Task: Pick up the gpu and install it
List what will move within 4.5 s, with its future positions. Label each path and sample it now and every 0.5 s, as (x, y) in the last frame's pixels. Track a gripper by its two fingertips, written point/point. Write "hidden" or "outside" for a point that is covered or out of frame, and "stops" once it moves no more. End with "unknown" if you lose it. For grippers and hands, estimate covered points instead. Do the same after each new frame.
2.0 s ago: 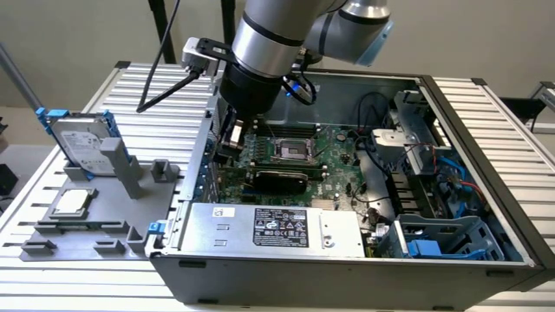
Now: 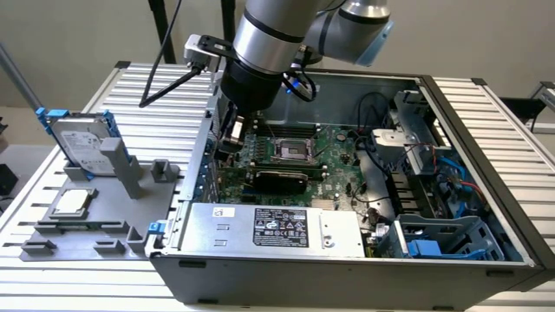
gripper: (222, 158)/(222, 159) (221, 157)/(221, 158) (220, 157)/(220, 157) (220, 157)/(219, 157) (220, 158)/(220, 158) (220, 156)/(220, 156) (227, 157)/(227, 157) (236, 159)/(236, 159) (247, 161)/(247, 161) (257, 162)/(257, 162)

